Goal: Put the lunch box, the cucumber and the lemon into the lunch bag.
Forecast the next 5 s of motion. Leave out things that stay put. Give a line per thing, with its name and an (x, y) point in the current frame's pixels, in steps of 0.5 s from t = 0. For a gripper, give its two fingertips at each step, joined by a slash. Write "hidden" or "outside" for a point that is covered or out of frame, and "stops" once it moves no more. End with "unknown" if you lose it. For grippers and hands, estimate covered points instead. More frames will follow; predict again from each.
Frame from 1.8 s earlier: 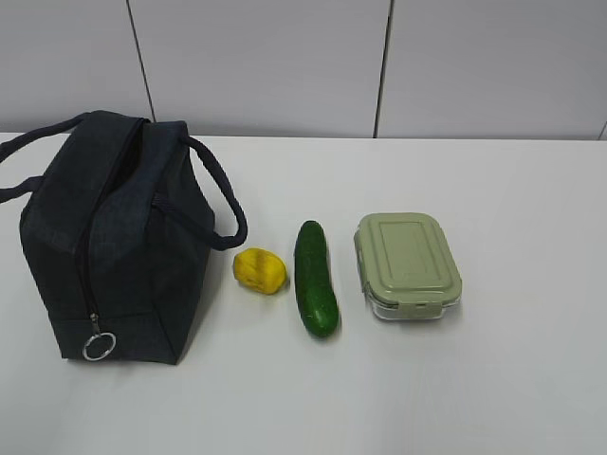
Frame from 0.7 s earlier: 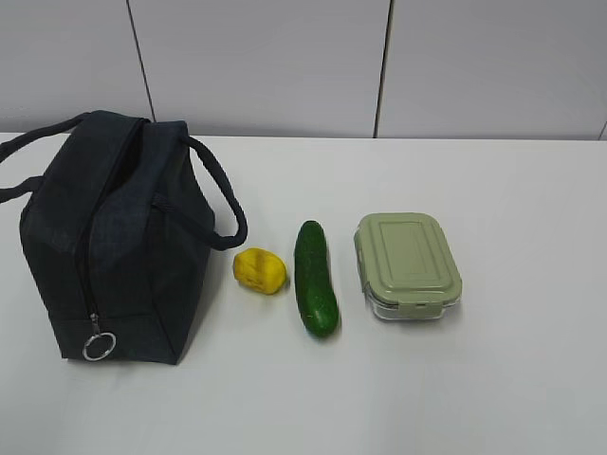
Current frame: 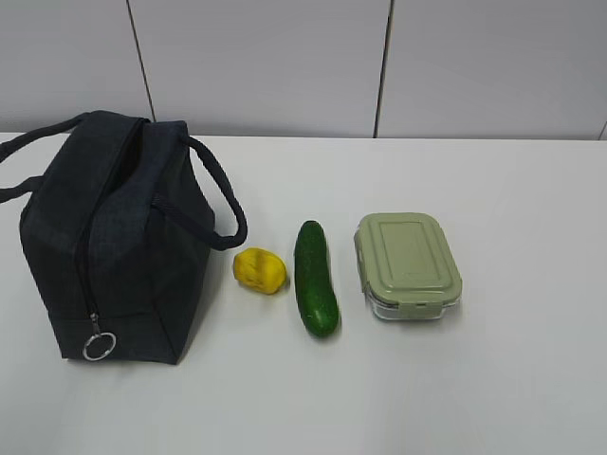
robot's right gripper: outside outside outside (534, 303)/(581, 304) (453, 222)/(489, 232) (457, 198)/(478, 222) (457, 190)/(477, 212) (465, 215)/(488, 237) (453, 226)/(479, 254) (434, 233)/(461, 257) (422, 249)/(444, 271)

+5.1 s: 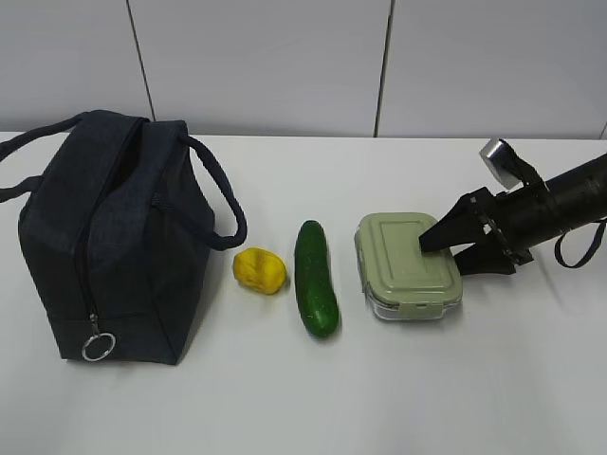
robot's right gripper: (421, 247)/(443, 269) (415, 251)/(435, 271) (414, 251)/(434, 270) (416, 252)/(431, 268) (416, 253)/(431, 269) (416, 254)/(432, 269) (417, 255)/(430, 269) (418, 255)/(430, 269) (418, 255)/(430, 269) (421, 251)/(434, 264) (420, 248)/(433, 262)

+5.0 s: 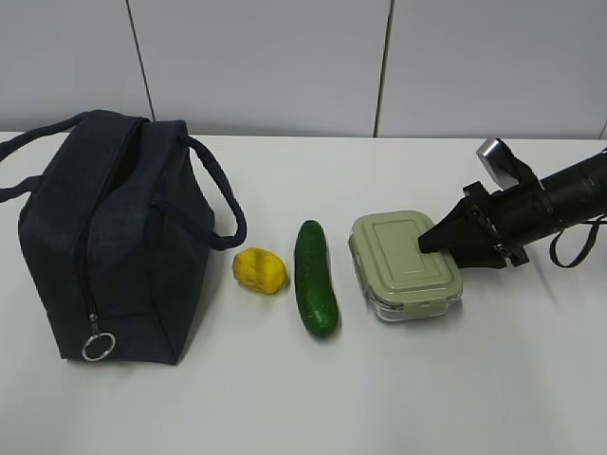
dark navy lunch bag: (118, 237) (118, 237) (118, 237) (118, 237) (118, 237) (118, 237) (118, 237) (117, 238) (124, 224) (125, 213) (117, 203)
green-lidded lunch box: (406, 265) (410, 246) (403, 222) (392, 193) (366, 150) (314, 120) (262, 108) (238, 89) (232, 82) (221, 107) (219, 143)
robot's left gripper: outside outside outside outside outside outside/(27, 147) (32, 154)/(73, 152) (56, 168)/(85, 166) (96, 151)/(96, 151) (105, 126)/(105, 126) (114, 122)/(114, 122)
robot's right gripper: (420, 248)/(433, 263) (424, 230)/(438, 245) (421, 208)/(435, 223) (411, 173)/(426, 189) (386, 130)/(400, 151) (339, 101)/(351, 128) (291, 93)/(303, 123) (263, 60)/(276, 92) (263, 60)/(276, 92) (243, 88)/(258, 118) (247, 123)/(262, 150)

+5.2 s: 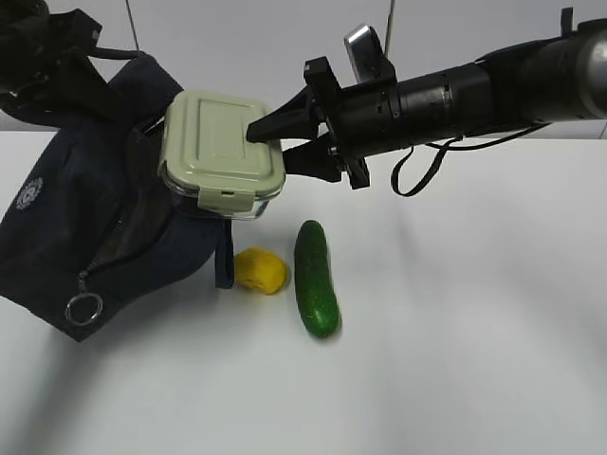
dark navy lunch bag: (114, 199) (116, 188) (159, 191) (168, 196) (174, 213) (172, 217) (174, 218) (183, 219) (167, 218) (152, 222) (138, 226)
green-lidded lunch box: (221, 155) (217, 161) (201, 150) (196, 179) (185, 200) (182, 214) (181, 220) (192, 237) (181, 240) hidden hidden
green cucumber: (315, 279) (315, 279) (315, 279) (315, 279) (315, 279) (315, 279) (316, 279) (331, 281) stops
yellow lemon: (260, 271) (260, 271) (260, 271) (260, 271) (260, 271) (253, 273) (249, 275) hidden (271, 271) stops
robot's left gripper: (120, 117)/(120, 117) (143, 98)/(143, 98) (158, 97)/(158, 97) (173, 97)/(174, 97) (182, 122)/(182, 122) (184, 129)/(184, 129) (183, 128)/(184, 128) (180, 127)/(180, 127) (152, 127)/(152, 127) (128, 154)/(128, 154) (116, 166)/(116, 165)
robot's right gripper: (248, 134)/(263, 160) (244, 144)/(258, 170) (217, 125)/(234, 150) (214, 158)/(234, 178) (197, 181)/(221, 195) (196, 191)/(219, 205) (194, 191)/(220, 206) (188, 193)/(215, 209) (198, 182)/(227, 190) (257, 161)/(289, 162) (275, 168)/(310, 168)

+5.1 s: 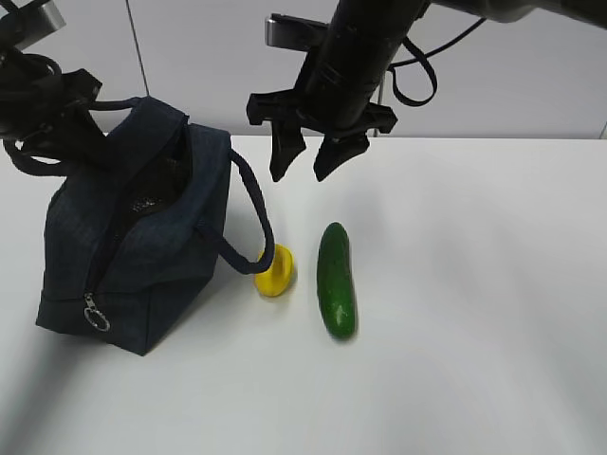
dark navy lunch bag: (136, 227) (131, 227) (131, 227) (131, 227) (131, 227) (130, 228) (131, 228) (136, 228) (141, 227) (145, 226) (151, 226)
green cucumber: (336, 281) (336, 281) (336, 281) (336, 281) (336, 281) (328, 263) (292, 227) (219, 179) (162, 146) (183, 185) (190, 200)
robot's left gripper: (116, 166)/(116, 166) (111, 170)/(111, 170) (111, 171)/(111, 171) (110, 172)/(110, 172) (110, 172)/(110, 172) (110, 173)/(110, 173) (102, 177)/(102, 177) (111, 170)/(111, 170) (126, 163)/(126, 163) (131, 159)/(131, 159) (133, 156)/(133, 156)
robot's right gripper: (275, 173)/(311, 173) (296, 226)/(337, 225) (302, 271)/(342, 270) (308, 292)/(347, 290) (313, 291)/(343, 289) (311, 285)/(341, 284) (275, 230)/(306, 234) (161, 172)/(192, 192) (138, 129)/(167, 152) (160, 183)/(187, 201) (170, 190)/(197, 207)

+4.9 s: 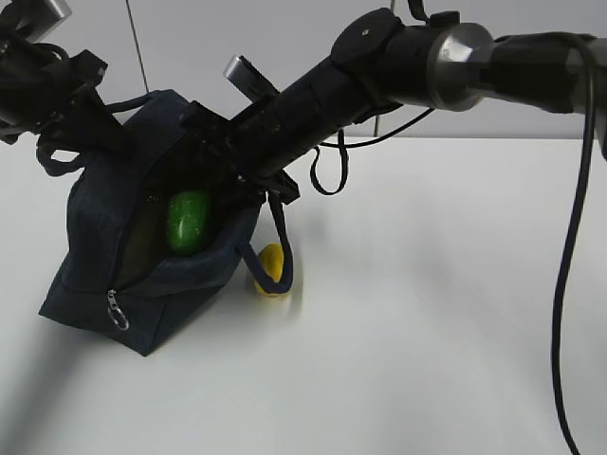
dark navy lunch bag: (151, 226) (152, 226) (130, 226) (113, 229) (107, 230) (106, 230) (106, 230) (103, 230) stops
green cucumber: (192, 196) (184, 216) hidden hidden hidden hidden hidden hidden hidden hidden hidden
robot's left gripper: (133, 156)/(133, 156) (134, 156)/(134, 156) (110, 158)/(110, 158) (74, 173)/(74, 173) (66, 177)/(66, 177) (61, 176)/(61, 176) (61, 176)/(61, 176) (39, 172)/(39, 172) (20, 171)/(20, 171) stops
robot's right gripper: (170, 190)/(197, 207) (160, 186)/(200, 212) (142, 164)/(183, 193) (127, 126)/(168, 156) (179, 147)/(220, 163) (235, 159)/(276, 166) (278, 202)/(319, 204) (265, 242)/(305, 246) (252, 235)/(292, 240) (251, 251)/(290, 256) (253, 250)/(297, 254)

